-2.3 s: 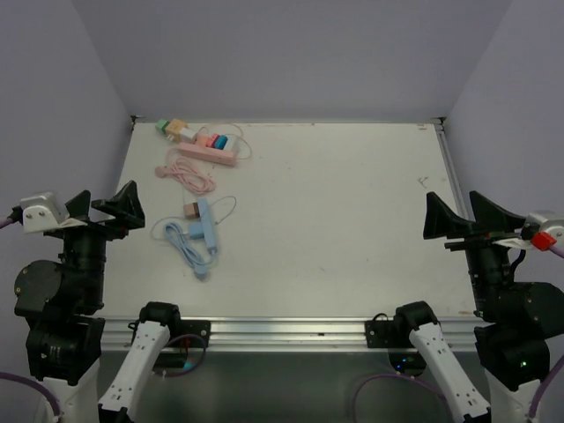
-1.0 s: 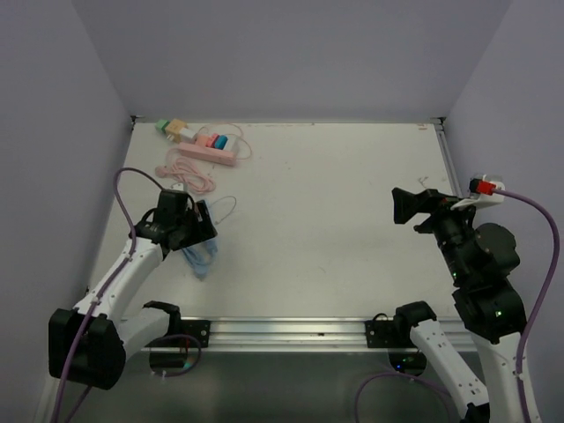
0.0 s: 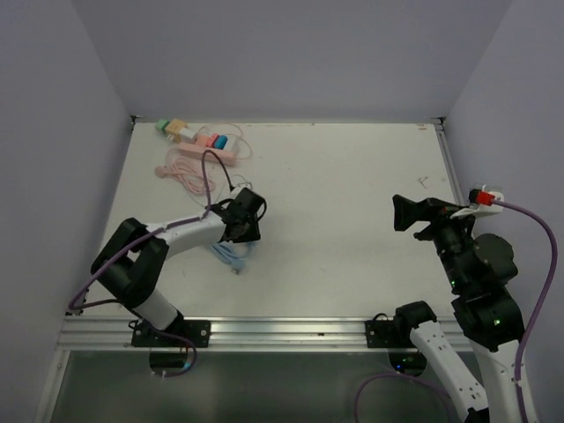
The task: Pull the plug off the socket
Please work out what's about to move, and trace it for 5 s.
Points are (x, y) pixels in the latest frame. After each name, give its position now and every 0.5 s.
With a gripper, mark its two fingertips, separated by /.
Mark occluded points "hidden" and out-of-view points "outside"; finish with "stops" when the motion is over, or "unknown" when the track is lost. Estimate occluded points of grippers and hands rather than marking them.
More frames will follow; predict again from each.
light blue power strip: (250, 220) (333, 224) (332, 220) (332, 220) (332, 220) (332, 222) (331, 223) (325, 223) stops
brownish pink adapter plug: hidden hidden hidden (320, 203) (320, 203) (320, 203) (315, 206) (306, 208) stops
robot's left gripper: (248, 237)/(257, 236) (323, 239)/(339, 240) (316, 222)/(346, 224) (239, 207)/(270, 207) (193, 220)/(226, 221) (192, 220)/(225, 222) (204, 222)/(236, 226) (236, 222)/(265, 225) (270, 223)/(295, 219) (292, 228)/(312, 221) (304, 227)/(316, 222)
robot's right gripper: (396, 194)/(430, 196) (398, 196)/(432, 198) (400, 194)/(434, 199) (356, 212)/(387, 217) (323, 235)/(349, 234) (322, 237)/(341, 235) (330, 240)/(338, 239) (322, 238)/(330, 236) (319, 244)/(326, 242) stops

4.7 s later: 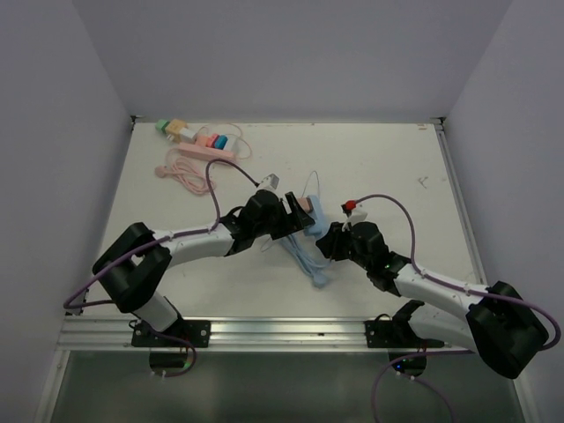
light blue power strip: (322, 222) (322, 222) (322, 222) (327, 218) (348, 217) (352, 209) (349, 214) (342, 218) (331, 221) (318, 225) (315, 226)
light blue charger plug: (311, 228) (311, 228) (310, 228) (307, 228) (301, 221) (288, 195) (311, 200) (314, 206) (309, 210) stops
brownish pink adapter plug: (304, 205) (303, 205) (303, 205) (310, 200) (336, 198) (340, 188) (335, 194) (326, 199) (312, 205) (297, 212) (293, 213)
robot's left gripper: (295, 228)/(313, 221) (309, 225)/(315, 221) (307, 228)/(312, 224) (304, 225)/(308, 221) (296, 224)/(301, 219) (286, 191)/(292, 188) (312, 196)/(317, 194) (296, 198)/(315, 189) (275, 191)/(298, 184) (275, 220)/(295, 210) (286, 219)/(299, 208)
robot's right gripper: (317, 242)/(324, 241) (316, 241)/(324, 240) (317, 241)/(324, 241) (317, 238)/(323, 237) (342, 234)/(349, 235) (346, 226)/(354, 227) (345, 230)/(352, 231) (339, 234)/(346, 234) (326, 240)/(332, 239) (315, 244)/(321, 242) (314, 245)/(320, 243)

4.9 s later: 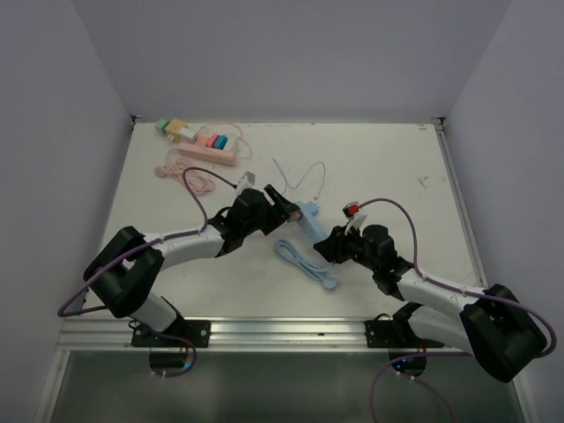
light blue power strip: (315, 226) (314, 226) (311, 223) (309, 220) (310, 221) (336, 218) (344, 216) (345, 215) (360, 216) (400, 210) (416, 196)
brownish pink adapter plug: (293, 213) (293, 213) (291, 211) (288, 209) (289, 211) (281, 202) (284, 205) (293, 202) (293, 203) stops
robot's left gripper: (284, 219)/(298, 208) (293, 213)/(298, 208) (290, 211)/(294, 206) (287, 208)/(292, 203) (289, 213)/(294, 208) (276, 201)/(280, 196) (284, 210)/(289, 207) (293, 198)/(299, 195) (287, 202)/(304, 195) (265, 193)/(289, 186) (208, 184)/(237, 179)
robot's right gripper: (314, 245)/(320, 243) (314, 245)/(320, 242) (313, 240)/(319, 238) (312, 237)/(319, 235) (315, 240)/(323, 238) (337, 233)/(345, 234) (340, 233)/(348, 233) (341, 232)/(349, 232) (353, 232)/(361, 234) (391, 221)/(399, 226) (420, 201)/(426, 207)

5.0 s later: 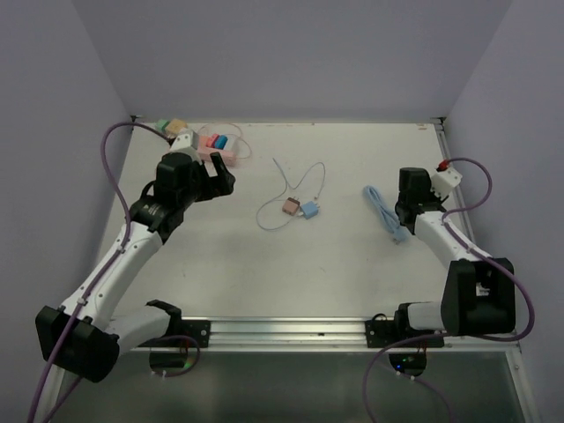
pink power strip with plugs: (209, 151) (209, 151) (209, 151) (209, 151) (209, 151) (209, 151) (215, 153) (213, 168) (215, 173) (214, 174) (219, 174)
robot's left gripper: (204, 183)/(233, 178) (176, 197)/(209, 192) (167, 198)/(200, 191) (174, 203)/(205, 194) (174, 182)/(200, 169) (183, 179)/(203, 168) (189, 196)/(189, 196) (197, 239)/(198, 238) (194, 233)/(222, 226) (183, 198)/(212, 198) (196, 189)/(220, 192)
robot's right gripper: (419, 202)/(425, 208) (396, 202)/(408, 208) (384, 194)/(410, 205) (365, 177)/(392, 181) (346, 188)/(373, 185) (345, 190)/(373, 187) (347, 190)/(374, 187) (345, 191)/(373, 187) (345, 192)/(373, 188) (344, 192)/(371, 188) (341, 195)/(368, 191)

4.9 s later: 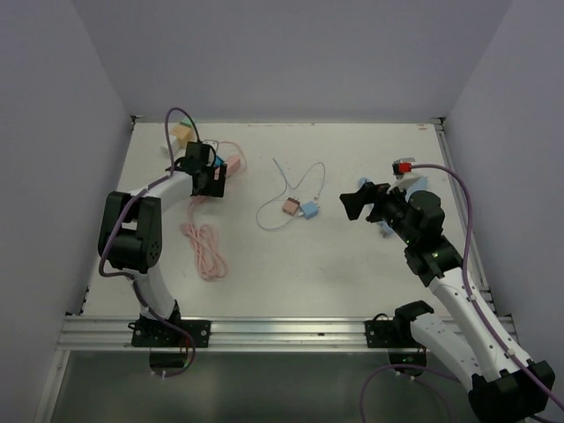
light blue charger plug: (309, 210) (309, 210) (309, 210) (309, 210) (309, 210) (309, 210) (309, 210) (309, 210) (310, 209) (316, 207) (324, 203)
pink power strip with plugs: (216, 174) (232, 175) (236, 176) (220, 207) (248, 224) (254, 226) (256, 226) (256, 226) (258, 225) (269, 220) (278, 219)
robot's left gripper: (193, 189)/(218, 192) (213, 191)/(227, 194) (233, 197)/(239, 199) (220, 233)/(228, 232) (250, 248)/(259, 247) (250, 238)/(278, 238) (195, 211)/(223, 202) (172, 214)/(203, 205) (171, 215)/(202, 207) (175, 216)/(205, 209) (190, 217)/(219, 213)
robot's right gripper: (341, 195)/(368, 191) (341, 196)/(367, 191) (341, 196)/(367, 191) (338, 197)/(364, 192) (328, 206)/(352, 198) (303, 225)/(327, 214) (263, 243)/(289, 232) (242, 246)/(269, 239) (249, 253)/(271, 248) (282, 247)/(295, 244) (290, 246)/(304, 239)

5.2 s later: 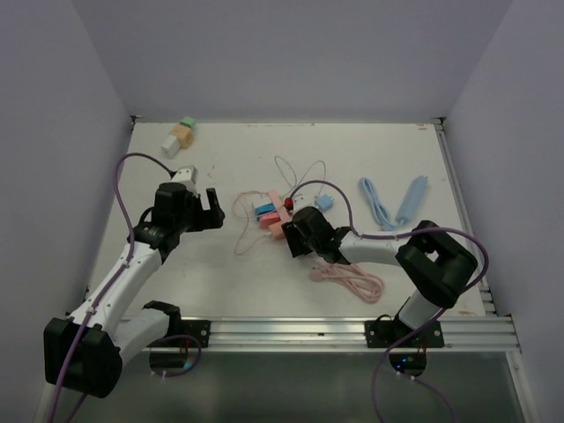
robot's left gripper: (195, 217)/(223, 214) (212, 224)/(239, 220) (239, 234)/(263, 224) (255, 237)/(276, 224) (270, 234)/(284, 223) (275, 239)/(284, 229) (276, 235)/(283, 225) (279, 233)/(284, 225) (279, 232)/(282, 226) (272, 231)/(275, 224) (264, 230)/(268, 223)
robot's right gripper: (290, 245)/(304, 238) (298, 244)/(305, 240) (301, 244)/(308, 241) (298, 246)/(305, 243) (294, 246)/(301, 243) (293, 246)/(300, 243) (292, 245)/(298, 243) (291, 245)/(297, 244) (290, 244)/(297, 243) (286, 241)/(292, 240) (280, 240)/(287, 240)

